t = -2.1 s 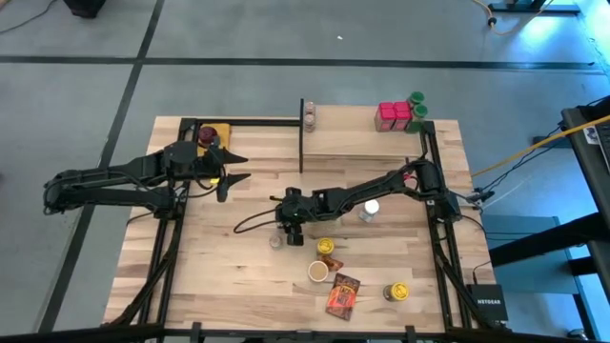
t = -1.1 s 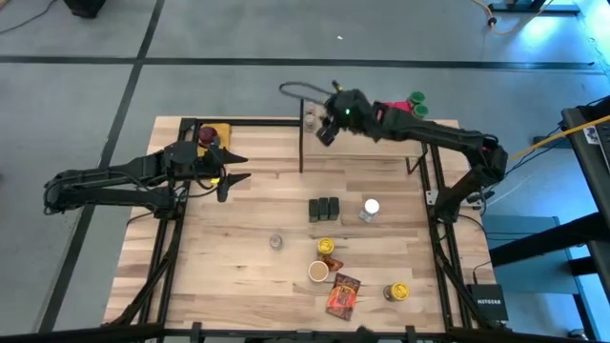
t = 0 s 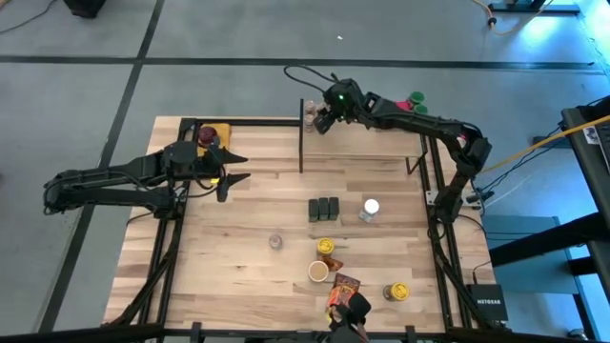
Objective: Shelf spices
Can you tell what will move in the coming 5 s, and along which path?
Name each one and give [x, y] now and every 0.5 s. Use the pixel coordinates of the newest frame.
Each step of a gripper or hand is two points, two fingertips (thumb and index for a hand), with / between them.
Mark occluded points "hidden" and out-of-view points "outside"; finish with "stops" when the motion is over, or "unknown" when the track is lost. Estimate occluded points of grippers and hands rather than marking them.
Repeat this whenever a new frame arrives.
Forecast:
human hand: [350, 324]/[361, 326] [350, 324]/[361, 322] [353, 325]/[364, 322] [365, 337]/[376, 334] [361, 331]/[371, 328] [356, 330]/[365, 324] [358, 330]/[368, 325] [358, 329]/[369, 324] [356, 329]/[367, 323] [355, 330]/[365, 325] outside
robot's right gripper: [318, 111]/[325, 105] [317, 112]/[325, 105] [316, 110]/[327, 100] [327, 120]/[338, 109] [324, 119]/[335, 109] [319, 119]/[330, 108] [319, 125]/[329, 114] [325, 117]/[336, 106] [322, 119]/[332, 108] [320, 122]/[329, 110] [318, 138]/[326, 123]

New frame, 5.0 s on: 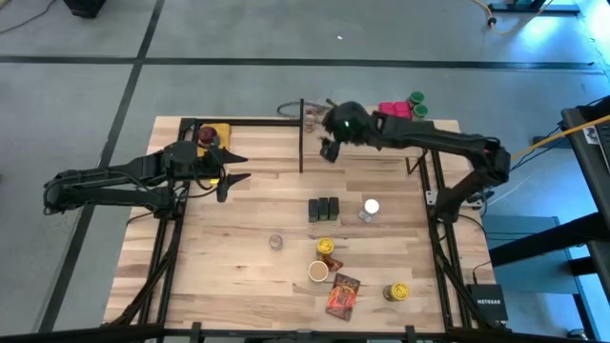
small clear spice jar: [275, 242] [275, 242] [275, 242] [275, 242] hidden hidden hidden [325, 121] stops
robot's right gripper: [318, 138]/[326, 123] [284, 223]/[284, 204] [270, 243]/[270, 226] [272, 247]/[272, 231] [272, 244]/[272, 233] [276, 221]/[277, 209] [310, 144]/[317, 134] [322, 124]/[330, 117] [317, 122]/[324, 116] [315, 121]/[327, 112] [324, 121]/[337, 110]

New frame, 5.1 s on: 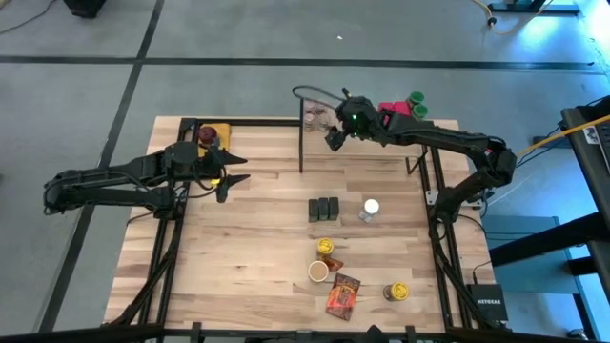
robot's left gripper: [248, 161]/[250, 175] [248, 161]/[250, 175] [248, 161]/[250, 175] [248, 161]/[250, 175] [248, 162]/[250, 175] [260, 170]/[260, 184] [280, 178]/[280, 192] [281, 179]/[281, 193] [279, 179]/[278, 193] [259, 170]/[260, 184] [258, 170]/[258, 184]
robot's right gripper: [327, 127]/[339, 116] [329, 129]/[341, 118] [326, 126]/[339, 115] [320, 137]/[331, 124] [310, 185]/[316, 168] [325, 244]/[329, 224] [328, 225]/[337, 207] [330, 221]/[338, 203] [331, 214]/[338, 196] [329, 202]/[335, 184] [329, 200]/[334, 182]

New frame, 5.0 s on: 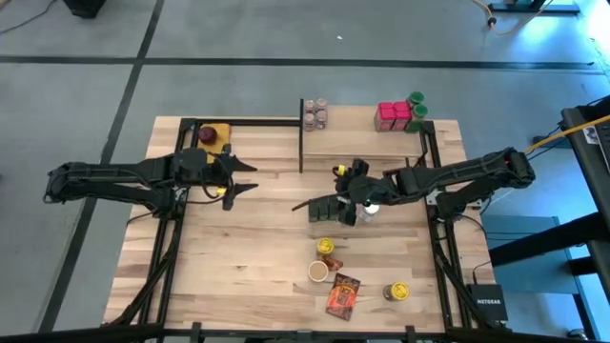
small orange spice packet: [331, 262] [331, 262] [331, 262] [331, 262] [330, 262] [328, 254] [325, 213] [343, 156] [385, 141] hidden hidden
robot's right gripper: [329, 200]/[334, 182] [352, 216]/[360, 198] [337, 265]/[340, 246] [335, 264]/[337, 251] [335, 258]/[335, 257] [341, 249]/[341, 249] [334, 204]/[334, 204] [358, 147]/[358, 147] [397, 134]/[397, 134] [418, 138]/[418, 138] [422, 130]/[422, 130]

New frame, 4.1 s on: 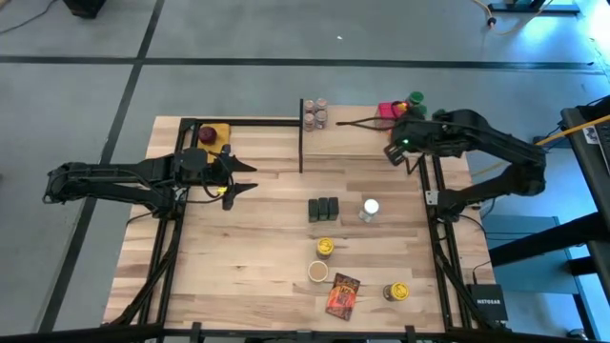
small orange spice packet: [396, 139] hidden hidden hidden hidden [415, 135] stops
robot's right gripper: [404, 135]/[404, 135] [420, 137]/[421, 137] [422, 132]/[423, 132] [421, 131]/[421, 131] [417, 132]/[424, 128] [403, 138]/[413, 133] [360, 203]/[365, 194] [352, 280]/[353, 268] [357, 297]/[355, 286] [353, 296]/[349, 285] [349, 292]/[347, 287]

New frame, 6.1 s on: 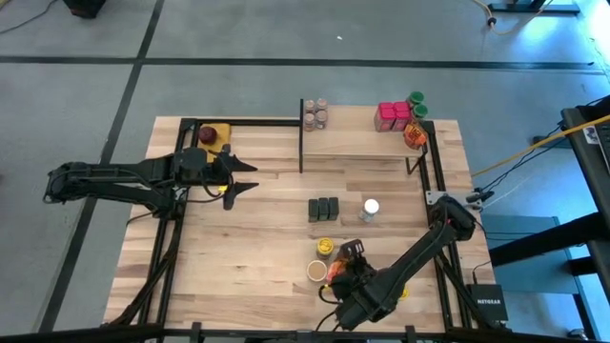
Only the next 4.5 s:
red and brown spice packet: [339, 266] [321, 253] [305, 224] [302, 218] [299, 219] [294, 221] [292, 225] [291, 229] stops
robot's left gripper: [257, 170]/[259, 183] [274, 177]/[274, 190] [297, 193]/[295, 204] [305, 202]/[303, 214] [304, 211]/[303, 214] [299, 208]/[299, 208] [290, 223]/[290, 223] stops
robot's right gripper: [352, 265]/[352, 265] [336, 253]/[336, 253] [316, 220]/[316, 219] [314, 216]/[314, 215] [312, 218]/[312, 217] [319, 237]/[321, 227] [345, 229]/[351, 219] [318, 246]/[321, 235] [308, 241]/[309, 228] [300, 238]/[301, 225]

